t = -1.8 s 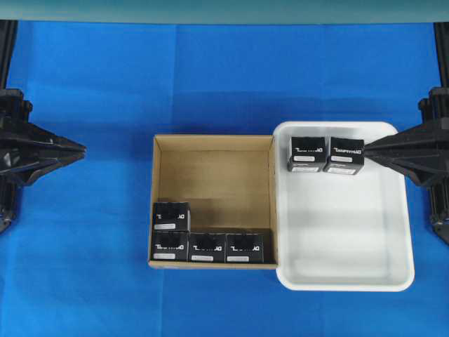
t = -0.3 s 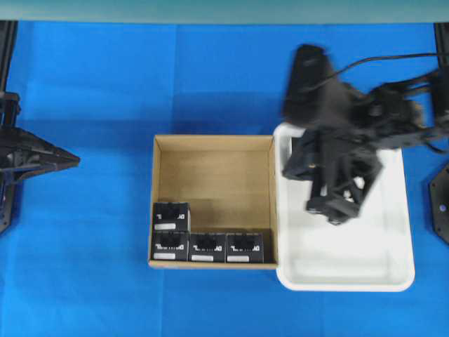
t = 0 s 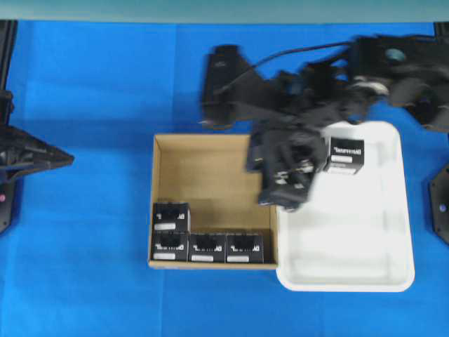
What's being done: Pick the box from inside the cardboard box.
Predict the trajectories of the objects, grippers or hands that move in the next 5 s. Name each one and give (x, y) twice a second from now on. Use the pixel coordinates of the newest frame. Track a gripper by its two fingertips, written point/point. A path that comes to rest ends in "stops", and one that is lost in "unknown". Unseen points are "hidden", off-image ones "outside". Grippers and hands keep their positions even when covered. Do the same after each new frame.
small black box with white label: (172, 217) (172, 217) (172, 217) (172, 217) (172, 217) (172, 217) (172, 217) (172, 217) (172, 209) (173, 194) (173, 181)
robot's left gripper: (60, 151)/(60, 151) (56, 151)/(56, 151) (45, 153)/(45, 153) (33, 149)/(33, 149) (33, 149)/(33, 149) (33, 149)/(33, 149) (33, 149)/(33, 149) (33, 149)/(33, 149) (33, 149)/(33, 149) (33, 149)/(33, 149) (34, 145)/(34, 145)
robot's right gripper: (248, 172)/(248, 172) (199, 173)/(199, 173) (174, 183)/(174, 183) (165, 202)/(165, 201) (166, 220)/(163, 190) (158, 223)/(161, 180) (158, 237)/(162, 195) (163, 231)/(167, 189) (166, 223)/(169, 181) (167, 196)/(171, 155) (166, 189)/(170, 148)

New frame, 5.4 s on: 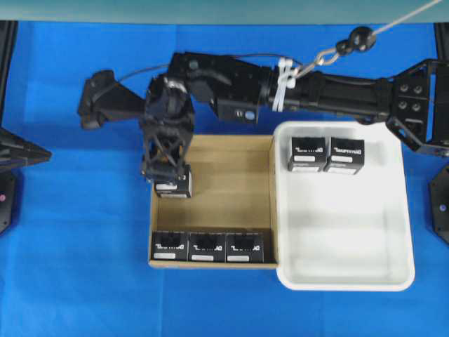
small black box with white label: (173, 181) (173, 181) (173, 181) (173, 181) (173, 181) (173, 181) (173, 181) (173, 181) (186, 158) (201, 129) (267, 124)
robot's right gripper: (154, 185)/(159, 141) (139, 142)/(148, 88) (169, 133)/(179, 78) (174, 175)/(178, 122) (166, 194)/(164, 146) (170, 203)/(168, 158) (167, 202)/(167, 158) (168, 204)/(168, 162) (171, 201)/(171, 173) (193, 156)/(193, 123) (254, 129)/(254, 92)

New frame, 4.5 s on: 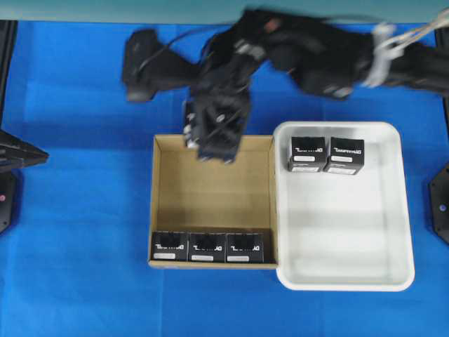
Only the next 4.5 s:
small black box with white label: (203, 126) (272, 124) (324, 137) (325, 181) (313, 197) (308, 197) stops
robot's right gripper: (197, 150)/(198, 117) (260, 128)/(260, 91) (328, 157)/(327, 122) (321, 204)/(318, 172) (311, 217)/(309, 188) (303, 216)/(301, 188) (300, 216)/(298, 185) (294, 218)/(290, 174) (294, 195)/(296, 146) (303, 193)/(304, 143)

